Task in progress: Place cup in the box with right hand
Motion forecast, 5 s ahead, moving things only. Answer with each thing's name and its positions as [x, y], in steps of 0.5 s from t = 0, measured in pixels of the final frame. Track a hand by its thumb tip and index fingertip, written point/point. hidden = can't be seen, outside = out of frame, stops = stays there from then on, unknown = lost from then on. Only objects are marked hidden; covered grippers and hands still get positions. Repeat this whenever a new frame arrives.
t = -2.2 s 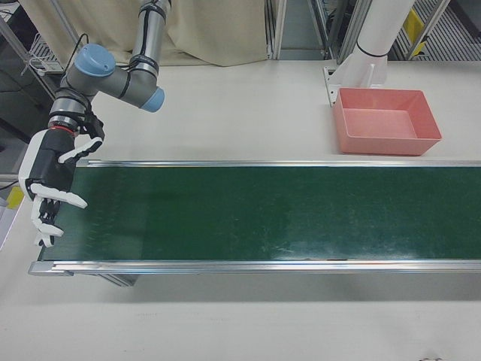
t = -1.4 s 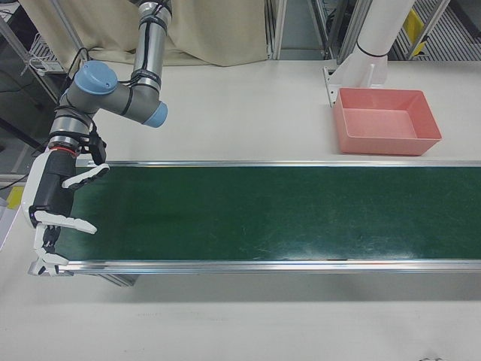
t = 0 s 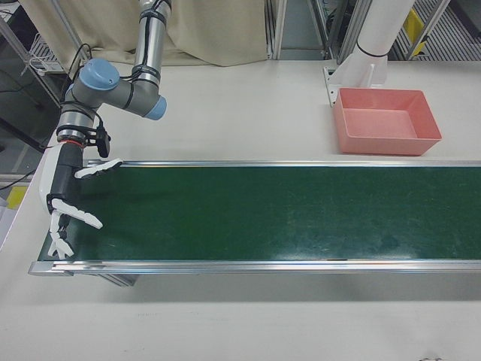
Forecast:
five-fingered robot hand: [123, 161]/[101, 226] [122, 160]/[102, 225] [122, 160]/[104, 224] [122, 160]/[105, 223] [126, 160]/[109, 223] [129, 161]/[112, 222] [130, 161]/[114, 222] [126, 162]/[109, 222] [122, 163]/[104, 222] stops

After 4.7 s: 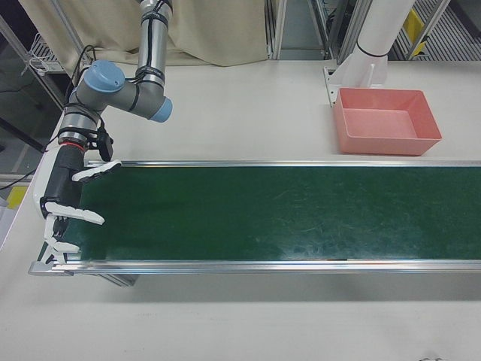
five-fingered robot hand: [121, 162]/[104, 222] [125, 166]/[107, 227] [128, 170]/[111, 231] [132, 172]/[114, 235] [136, 174]/[118, 239] [166, 175]/[150, 241] [229, 174]/[219, 239] [284, 175]/[277, 238] [314, 180]/[308, 241] [344, 185]/[340, 244] [364, 189]/[361, 246]

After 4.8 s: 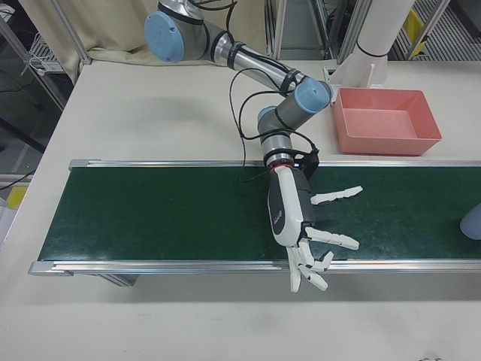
blue plastic cup: [479, 221] [469, 220] [458, 218] [447, 217] [431, 217] [415, 216] [399, 216] [386, 216] [379, 217] [374, 218] [369, 219]
five-fingered robot hand: [362, 189]/[358, 246] [368, 188]/[364, 246] [373, 188]/[370, 246] [378, 187]/[376, 246] [380, 187]/[378, 245] [381, 188]/[379, 245] [381, 189]/[379, 245] [382, 190]/[379, 244] [381, 191]/[379, 242] [375, 195]/[380, 235] [369, 199]/[381, 228]

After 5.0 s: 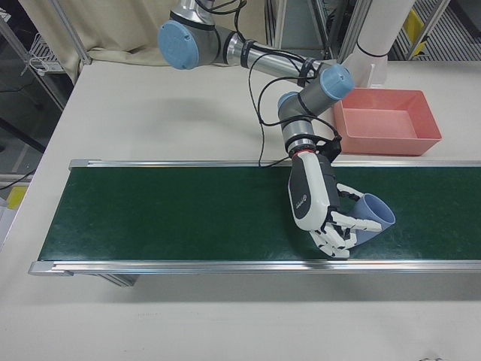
blue plastic cup: [368, 220] [391, 176] [410, 126] [422, 77] [415, 77] [407, 76] [401, 81] [401, 102] [401, 116] stops
five-fingered robot hand: [369, 199]/[381, 228] [388, 154]/[412, 174] [405, 104]/[434, 117] [417, 57]/[446, 66] [410, 60]/[434, 73] [402, 63]/[422, 80] [396, 66]/[411, 83] [394, 72]/[404, 77] [363, 81]/[366, 83] [271, 93]/[262, 113] [179, 105]/[157, 144]

